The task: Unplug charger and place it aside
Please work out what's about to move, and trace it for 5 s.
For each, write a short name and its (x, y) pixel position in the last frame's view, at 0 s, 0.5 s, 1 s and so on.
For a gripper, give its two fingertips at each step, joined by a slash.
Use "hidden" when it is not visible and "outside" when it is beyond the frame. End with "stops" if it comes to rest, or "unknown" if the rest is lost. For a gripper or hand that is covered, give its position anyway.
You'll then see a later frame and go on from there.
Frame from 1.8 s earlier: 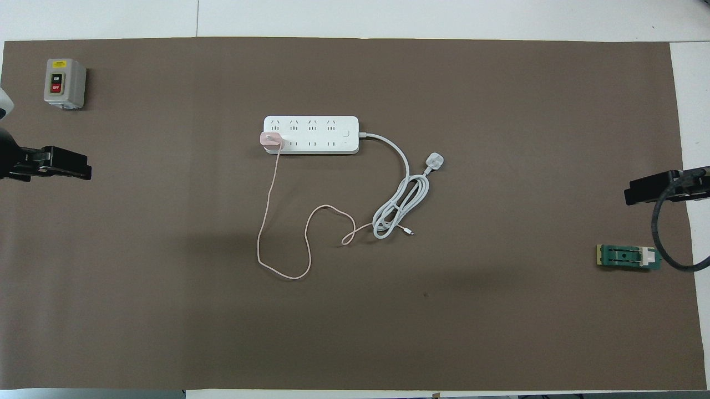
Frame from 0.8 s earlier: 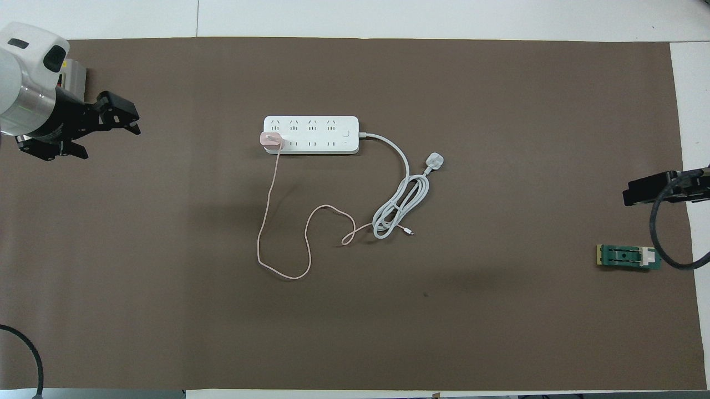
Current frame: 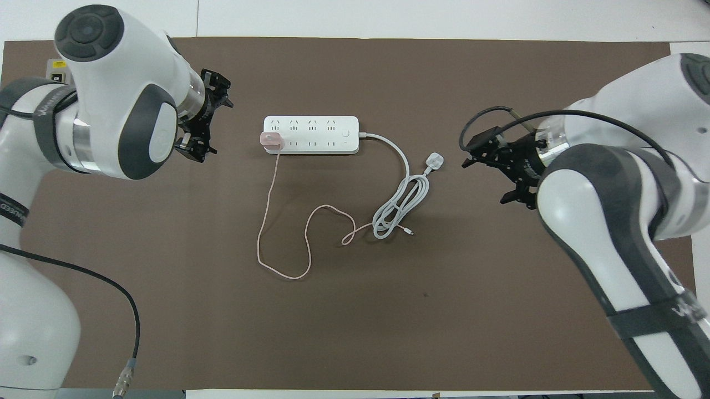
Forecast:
pink charger with cable: (271, 139) (271, 139) (271, 139) (271, 139) (271, 139) (271, 139) (271, 139) (271, 139) (271, 139) (264, 134) (253, 134)
robot's left gripper: (224, 105)/(209, 147) (264, 125)/(257, 164) (266, 120)/(261, 159) (268, 118)/(264, 157) (269, 119)/(265, 157) (271, 130)/(270, 149) (271, 134)/(270, 147) (271, 134)/(270, 147) (271, 134)/(270, 147) (270, 133)/(269, 146) (248, 124)/(246, 139)
robot's right gripper: (509, 197)/(472, 166) (405, 184)/(389, 142) (357, 167)/(353, 127) (344, 154)/(341, 118) (338, 154)/(333, 118) stops

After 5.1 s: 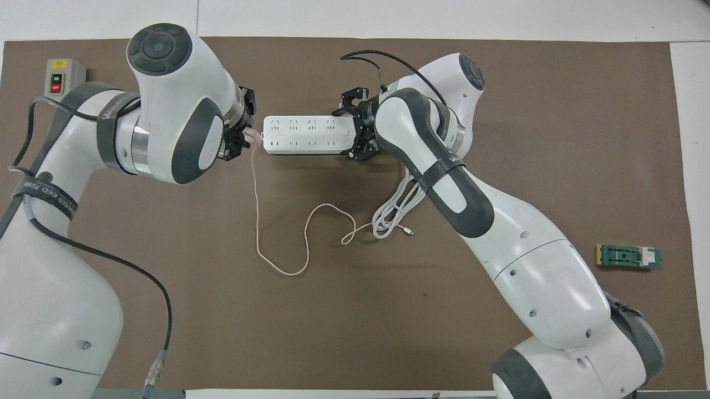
pink charger with cable: (250, 135) (197, 158) (128, 184) (141, 198) (133, 205) (121, 216) (114, 222) stops
robot's left gripper: (249, 129)/(245, 143) (205, 152)/(192, 160) (137, 177)/(123, 181) (148, 191)/(136, 194) (140, 198)/(127, 202) (98, 199)/(62, 209) (44, 153)/outside (57, 169)/(6, 181) (72, 179)/(13, 182) (62, 175)/(1, 179) (67, 177)/(6, 180)
robot's right gripper: (343, 151)/(335, 116) (342, 152)/(334, 116) (339, 152)/(331, 116) (339, 148)/(332, 110) (365, 133)/(357, 93) (417, 141)/(403, 99) (505, 153)/(471, 115) (605, 149)/(555, 133) (691, 162)/(632, 163) outside/(648, 195) outside/(651, 190)

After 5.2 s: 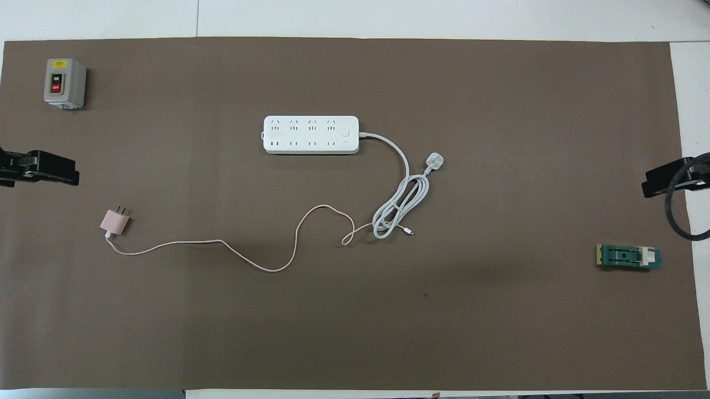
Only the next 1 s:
robot's left gripper: (72, 178)/(11, 180) (82, 187)/(23, 187) (83, 190)/(24, 190)

